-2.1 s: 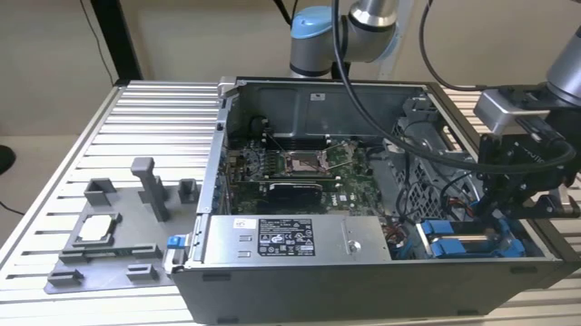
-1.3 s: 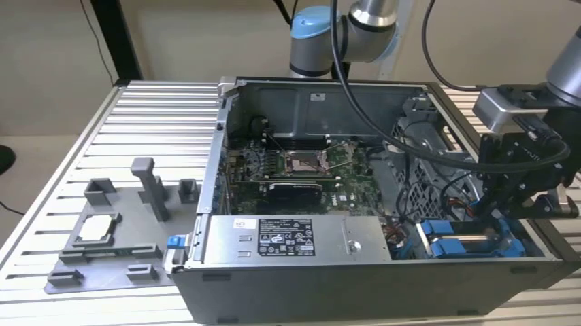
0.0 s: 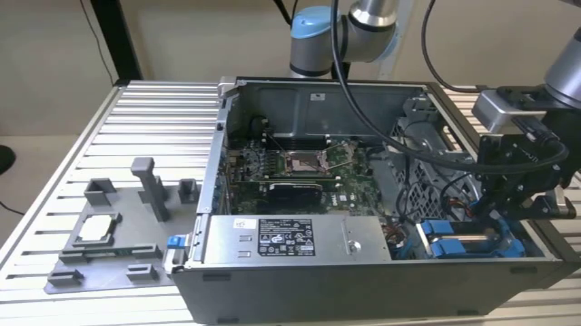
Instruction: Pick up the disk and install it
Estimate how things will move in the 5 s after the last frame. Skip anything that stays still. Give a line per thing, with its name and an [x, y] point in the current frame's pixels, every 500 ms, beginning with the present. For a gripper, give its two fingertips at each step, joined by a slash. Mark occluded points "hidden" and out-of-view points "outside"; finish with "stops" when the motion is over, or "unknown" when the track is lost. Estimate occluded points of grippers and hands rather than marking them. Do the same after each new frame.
gripper: [481, 217]/[481, 217] [480, 218]/[480, 218] [479, 220]/[479, 220] [478, 220]/[478, 220] [480, 218]/[480, 218] [476, 180]/[513, 232] [476, 180]/[513, 232] [479, 176]/[516, 229] [478, 172]/[514, 225] [475, 171]/[510, 224] [474, 171]/[508, 224]

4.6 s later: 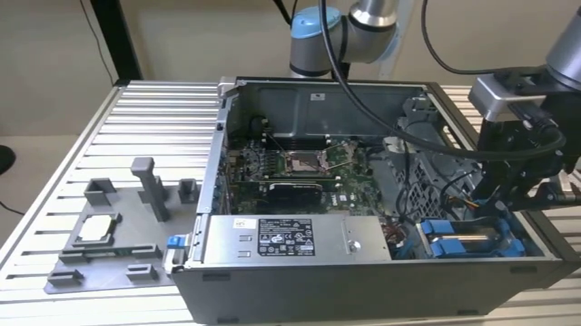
gripper: [475, 171]/[509, 224] [474, 171]/[509, 224] [475, 172]/[510, 225] [472, 173]/[506, 226] [478, 193]/[491, 213] [483, 206]/[483, 206] [482, 209]/[482, 209] stops

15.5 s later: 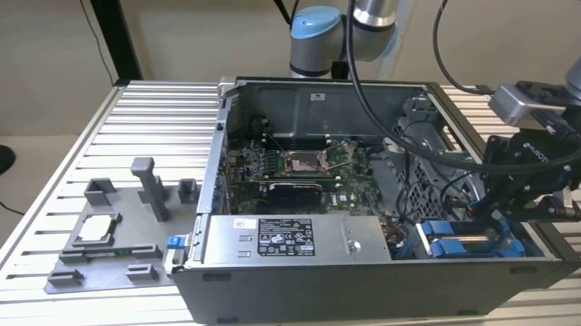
gripper: [482, 216]/[482, 216] [479, 216]/[479, 216] [478, 215]/[478, 215] [477, 213]/[477, 213] [470, 212]/[470, 212] [463, 210]/[463, 210] [466, 209]/[466, 209] [467, 209]/[467, 209] [467, 209]/[467, 209] [467, 208]/[467, 208] [459, 178]/[492, 230]

